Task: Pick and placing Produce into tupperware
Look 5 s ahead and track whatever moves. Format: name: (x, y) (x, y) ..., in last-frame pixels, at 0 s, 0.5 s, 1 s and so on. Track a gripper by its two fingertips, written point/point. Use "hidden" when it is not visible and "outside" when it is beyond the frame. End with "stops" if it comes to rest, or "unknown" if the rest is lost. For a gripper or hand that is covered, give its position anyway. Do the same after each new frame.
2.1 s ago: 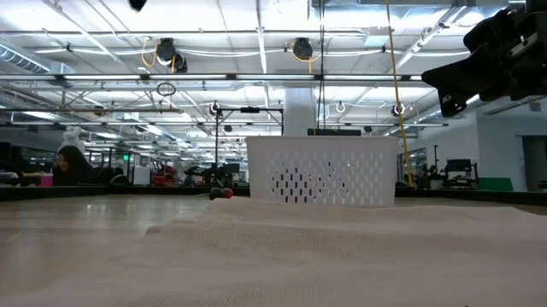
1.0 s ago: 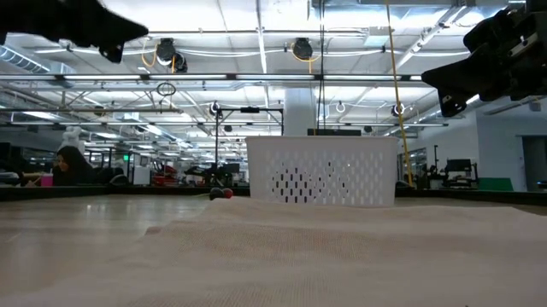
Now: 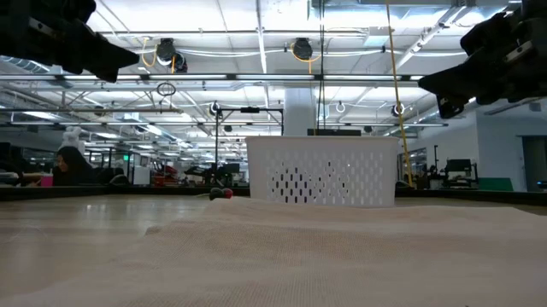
robot's left gripper: (138, 60)/(137, 59) (142, 57)/(141, 56) (143, 56)/(141, 55) (144, 52)/(142, 51) (144, 47)/(143, 46) stops
robot's right gripper: (418, 87)/(418, 87) (399, 100)/(399, 100) (384, 85)/(384, 85) (365, 84)/(365, 84) (349, 88)/(349, 88) (354, 96)/(354, 96) (368, 128)/(368, 128) (369, 126)/(369, 126) (374, 140)/(374, 140) (368, 144)/(368, 144) (364, 143)/(362, 145)

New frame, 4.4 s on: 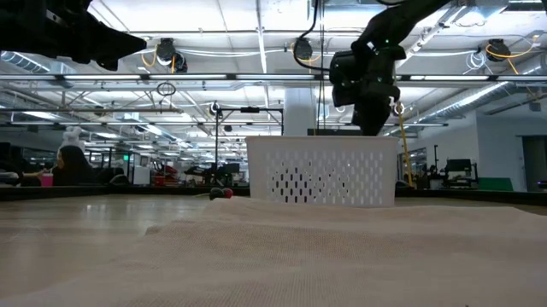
robot's right gripper: (368, 144)/(368, 144) (364, 143)/(363, 144) (364, 143)/(360, 146) (372, 162)/(363, 164) (369, 174)/(361, 175) (372, 187)/(365, 186) (371, 194)/(364, 193) (372, 196)/(369, 195) (379, 194)/(375, 194) (365, 172)/(361, 173) (357, 159)/(354, 160)

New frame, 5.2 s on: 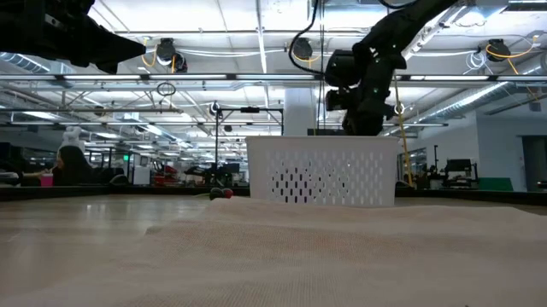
red strawberry: hidden hidden (356, 114) (359, 115) (360, 116) (361, 116) (364, 117) (365, 116) (363, 104) (362, 92) (362, 87)
robot's right gripper: (355, 153)/(352, 154) (354, 123)/(352, 124) (356, 115)/(354, 117) (360, 116)/(358, 118) (360, 116)/(357, 118) (363, 117)/(361, 119) (365, 118)/(363, 120) (366, 116)/(363, 119) (365, 112)/(363, 115) (369, 97)/(369, 100) (366, 93)/(368, 97)

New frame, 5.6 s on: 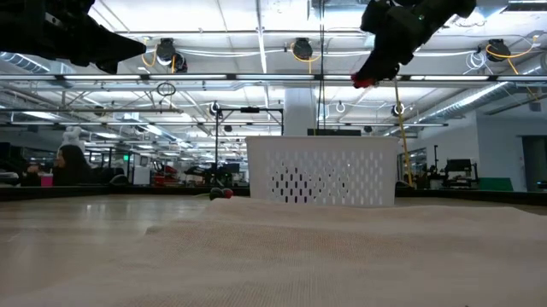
red strawberry: (363, 81) (351, 94) (339, 108) (330, 121) (330, 136) (329, 150) (329, 159) (329, 159) (331, 161) (337, 171) (338, 173)
robot's right gripper: (359, 77)/(358, 83) (325, 79)/(324, 85) (328, 103)/(326, 108) (332, 123)/(327, 128) (336, 153)/(326, 155) (333, 158)/(322, 157) (334, 164)/(324, 164) (334, 164)/(325, 165) (337, 173)/(328, 173) (342, 183)/(333, 182) (342, 183)/(333, 182)

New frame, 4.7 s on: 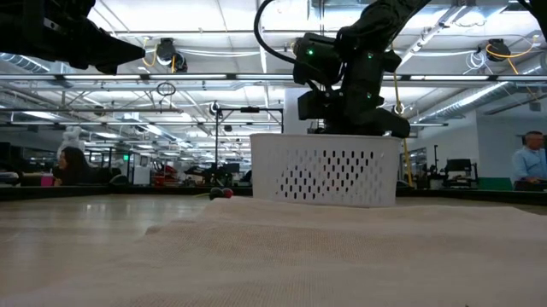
red strawberry: (339, 176) (337, 171) (340, 177) (342, 184) (345, 191) stops
robot's right gripper: (342, 183)/(333, 182) (339, 175)/(330, 175) (339, 174)/(331, 175) (341, 190)/(332, 190) (342, 192)/(330, 191) (341, 184)/(328, 183) (339, 173)/(326, 172) (309, 124)/(302, 124) (289, 119)/(289, 119) (291, 146)/(291, 146) (295, 152)/(295, 152)

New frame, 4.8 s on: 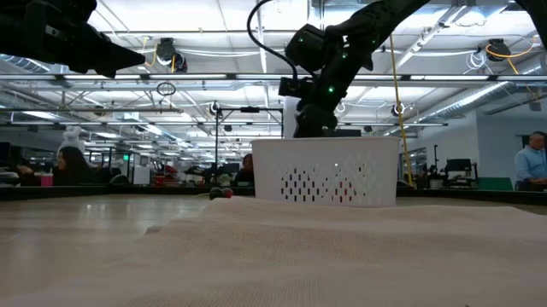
robot's right gripper: (295, 148)/(295, 148) (292, 150)/(292, 150) (291, 150)/(291, 150) (290, 123)/(290, 123) (301, 70)/(301, 70) (323, 70)/(323, 70) (362, 33)/(362, 33) (387, 45)/(387, 45) (393, 64)/(393, 64) (397, 71)/(397, 71) (399, 72)/(399, 72)

